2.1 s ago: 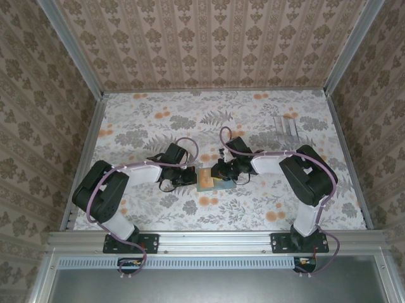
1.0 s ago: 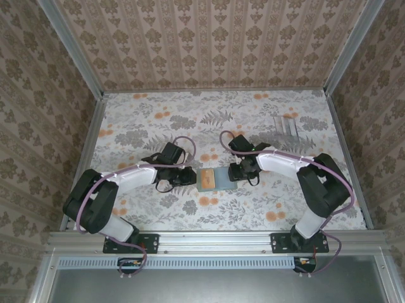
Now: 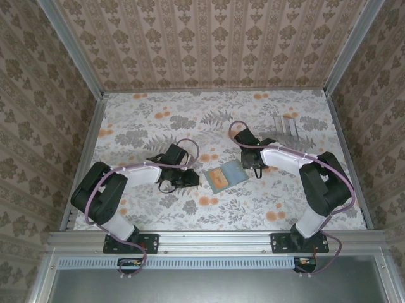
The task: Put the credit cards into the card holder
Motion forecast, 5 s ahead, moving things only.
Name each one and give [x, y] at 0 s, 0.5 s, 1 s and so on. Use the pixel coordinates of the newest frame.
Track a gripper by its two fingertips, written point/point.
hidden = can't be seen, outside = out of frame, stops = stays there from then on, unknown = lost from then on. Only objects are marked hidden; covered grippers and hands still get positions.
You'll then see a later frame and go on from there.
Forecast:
robot's left gripper: [194, 184]/[198, 183] [196, 183]/[200, 182] [201, 181]/[208, 180] [202, 181]/[203, 181] [203, 181]/[203, 181] [201, 181]/[204, 181] [200, 185]/[205, 184] [202, 186]/[208, 185] [202, 186]/[208, 185] [204, 185]/[211, 184] [208, 181]/[213, 180]
robot's right gripper: [249, 162]/[258, 162] [240, 162]/[249, 167] [238, 164]/[243, 170] [236, 164]/[239, 168] [243, 161]/[245, 166] [243, 153]/[249, 159] [239, 160]/[250, 158] [240, 163]/[250, 160] [240, 163]/[250, 159] [249, 158]/[250, 158] [234, 168]/[235, 167]

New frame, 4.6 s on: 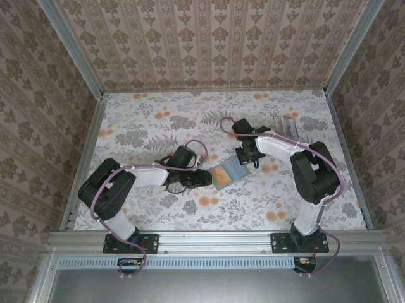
green card holder: [228, 173] [222, 176] [214, 178] [209, 179] [208, 178] stops
robot's left gripper: [205, 184]/[211, 183] [207, 181]/[212, 180] [196, 177]/[202, 176] [189, 188]/[196, 186] [192, 178]/[199, 176] [202, 174]/[208, 173] [206, 175]/[210, 175] [207, 178]/[209, 178] [207, 178]/[208, 178] [200, 181]/[203, 181] [199, 182]/[202, 181]
robot's right gripper: [248, 159]/[248, 158] [232, 169]/[233, 169] [226, 171]/[227, 171] [219, 175]/[220, 175] [214, 174]/[214, 174] [210, 176]/[210, 177] [216, 174]/[220, 175] [217, 171]/[220, 172] [214, 174]/[220, 176] [212, 176]/[220, 177] [215, 173]/[221, 173]

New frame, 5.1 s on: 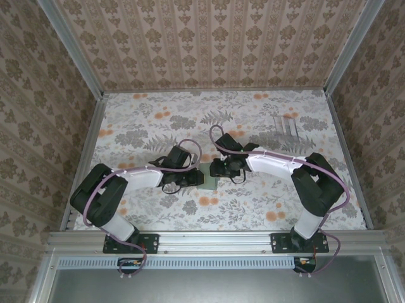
robot's left gripper: [199, 182]/[203, 181] [200, 181]/[204, 180] [201, 180]/[205, 179] [202, 179]/[206, 179] [202, 179]/[206, 178] [203, 179]/[207, 178] [203, 179]/[207, 178] [203, 179]/[207, 178] [194, 175]/[199, 174] [166, 148]/[175, 147] [121, 149]/[146, 145]
robot's right gripper: [213, 174]/[221, 174] [215, 172]/[218, 172] [216, 170]/[217, 170] [213, 170]/[213, 170] [212, 172]/[213, 172] [211, 170]/[212, 170] [211, 171]/[211, 171] [212, 171]/[213, 171] [212, 168]/[215, 168] [226, 131]/[247, 128] [260, 157]/[285, 150]

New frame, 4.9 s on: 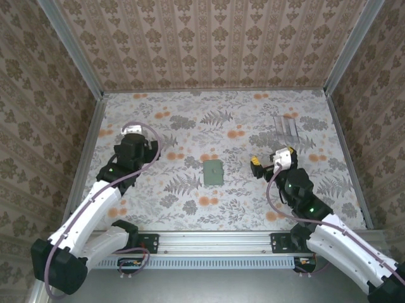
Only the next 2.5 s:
robot's left gripper: [127, 146]/[152, 143] [124, 151]/[147, 153] [129, 145]/[150, 148] [124, 142]/[146, 143] stops
robot's right gripper: [255, 156]/[280, 147] [273, 153]/[297, 151] [269, 145]/[291, 144] [271, 137]/[293, 136] stops

